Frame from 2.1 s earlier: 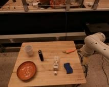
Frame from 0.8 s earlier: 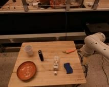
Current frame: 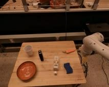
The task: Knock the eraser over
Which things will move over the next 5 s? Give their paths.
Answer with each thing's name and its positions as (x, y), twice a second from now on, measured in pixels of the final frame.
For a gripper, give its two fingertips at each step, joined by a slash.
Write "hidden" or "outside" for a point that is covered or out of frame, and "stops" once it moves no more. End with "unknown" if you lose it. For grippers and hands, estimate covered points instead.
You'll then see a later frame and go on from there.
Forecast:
robot's right gripper: (83, 62)/(80, 50) (82, 61)/(79, 49) (81, 60)/(78, 48) (80, 60)/(77, 48) (79, 59)/(76, 47) (78, 58)/(75, 46) (77, 58)/(74, 46) (76, 57)/(72, 45) (76, 56)/(71, 45) (75, 56)/(70, 45) (74, 55)/(69, 44)

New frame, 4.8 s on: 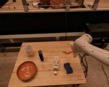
robot's right gripper: (74, 56)/(69, 44) (73, 55)/(68, 44) (73, 55)/(67, 44) (72, 55)/(66, 44) (71, 54)/(65, 44) (70, 54)/(63, 44) (69, 54)/(62, 44) (68, 54)/(61, 44) (67, 54)/(59, 45) (65, 54)/(58, 45) (64, 53)/(56, 45)

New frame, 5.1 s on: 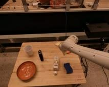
robot's right gripper: (63, 53)/(56, 45) (62, 53)/(53, 45) (60, 53)/(51, 45) (58, 53)/(49, 46) (57, 53)/(47, 47) (55, 54)/(46, 47) (55, 54)/(46, 48) (54, 54)/(45, 48) (54, 55)/(44, 48) (53, 55)/(44, 49) (52, 55)/(43, 49)

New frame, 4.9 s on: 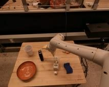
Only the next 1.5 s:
robot's right gripper: (53, 55)/(43, 49) (52, 55)/(42, 49) (51, 55)/(41, 50) (47, 54)/(43, 52)

